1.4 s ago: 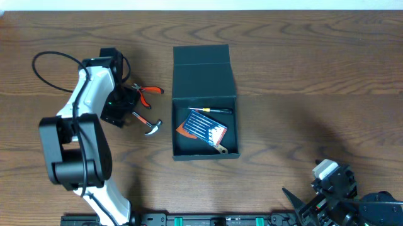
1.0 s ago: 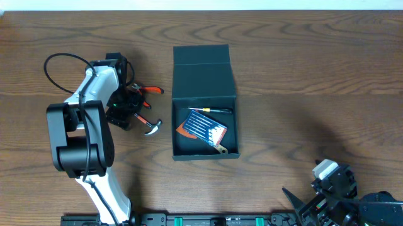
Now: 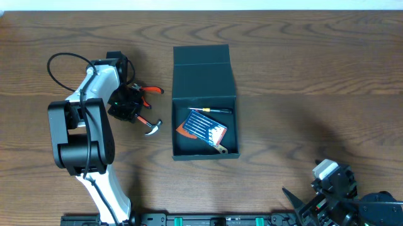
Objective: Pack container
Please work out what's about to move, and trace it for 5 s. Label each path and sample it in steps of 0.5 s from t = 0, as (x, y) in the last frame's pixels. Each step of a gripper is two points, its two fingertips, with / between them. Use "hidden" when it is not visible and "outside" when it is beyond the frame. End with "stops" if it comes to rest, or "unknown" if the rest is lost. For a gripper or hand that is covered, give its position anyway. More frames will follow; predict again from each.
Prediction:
small claw hammer with orange and black handle: (141, 119) (141, 119) (141, 119) (136, 113) (141, 105) (201, 111) (217, 122) (217, 123) (216, 125) stops
robot's left gripper: (135, 114)/(140, 108) (136, 113)/(139, 108) (138, 109)/(139, 109) (132, 101)/(133, 101) (129, 90)/(129, 89) (197, 96)/(198, 96) (215, 115)/(215, 114) (216, 118)/(216, 117) (215, 124)/(215, 123) (213, 128)/(218, 118) (189, 115)/(199, 90)

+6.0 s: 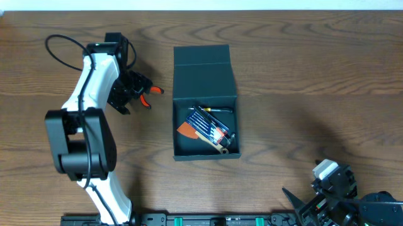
red-handled pliers: (147, 95) (147, 95) (147, 95) (146, 95) (145, 96) (143, 95) (142, 95) (140, 73) (190, 73) (208, 109) (213, 127)
robot's left gripper: (132, 104)/(149, 86) (138, 112)/(153, 98) (137, 108)/(150, 95) (138, 107)/(149, 95) (141, 105)/(146, 99) (143, 102)/(144, 101) (143, 101)/(143, 101) (141, 80)/(142, 79) (191, 84)/(192, 84) (225, 113)/(225, 113) (215, 133)/(216, 133)

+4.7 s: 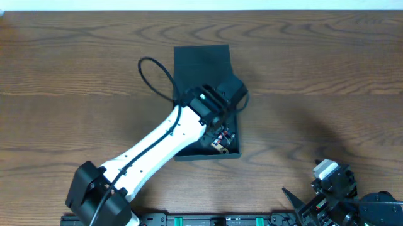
robot's left gripper: (220, 128)/(221, 128) (214, 133)/(215, 132) (207, 135)/(213, 126) (208, 135)/(217, 121) (203, 129)/(219, 106) (176, 109)/(203, 87) (168, 116)/(197, 96) (168, 116)/(197, 96) (131, 90)/(150, 64) (135, 66)/(135, 66) (152, 82)/(152, 82)
robot's right gripper: (284, 189)/(315, 163) (284, 189)/(315, 163) (284, 189)/(315, 163) (284, 189)/(315, 163) (284, 189)/(315, 163) (284, 189)/(315, 163) (284, 189)/(315, 163) (273, 180)/(303, 148) (235, 115)/(268, 100) (266, 65)/(266, 65) (253, 88)/(253, 88)

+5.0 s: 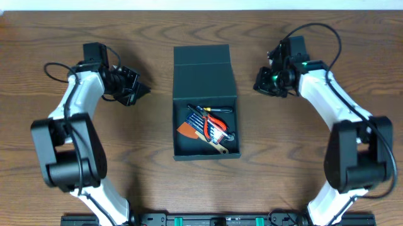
dark teal box with hinged lid: (205, 103) (206, 103) (206, 102) (206, 95) (204, 84) (204, 115) (207, 125) stops
robot's left gripper: (150, 81)/(151, 81) (167, 85)/(167, 85) (177, 84)/(177, 83) (178, 80)/(178, 79) (177, 73)/(177, 73) (172, 78)/(173, 78) (165, 92)/(165, 91) (141, 112)/(168, 101) (126, 123)/(160, 117) (111, 166)/(149, 169) (109, 172)/(147, 176)
robot's right gripper: (255, 87)/(255, 87) (240, 91)/(240, 91) (230, 92)/(230, 92) (227, 85)/(227, 85) (229, 68)/(229, 68) (227, 75)/(227, 75) (236, 95)/(236, 95) (241, 117)/(269, 109) (270, 150)/(303, 135) (281, 168)/(315, 151) (281, 168)/(315, 151)

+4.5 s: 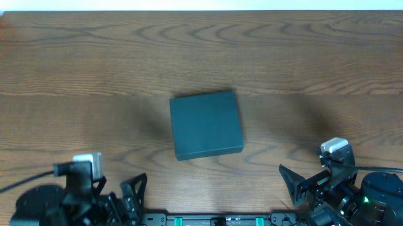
robot's left gripper: (110, 168)/(148, 172) (109, 172)/(147, 176) (85, 158)/(127, 158) (101, 148)/(138, 148) (115, 156)/(147, 155) stops
robot's right gripper: (281, 168)/(315, 151) (281, 168)/(315, 152) (281, 168)/(315, 152) (281, 168)/(315, 152) (281, 168)/(315, 152) (281, 168)/(315, 152) (286, 159)/(322, 145) (285, 151)/(317, 149) (275, 159)/(304, 155) stops

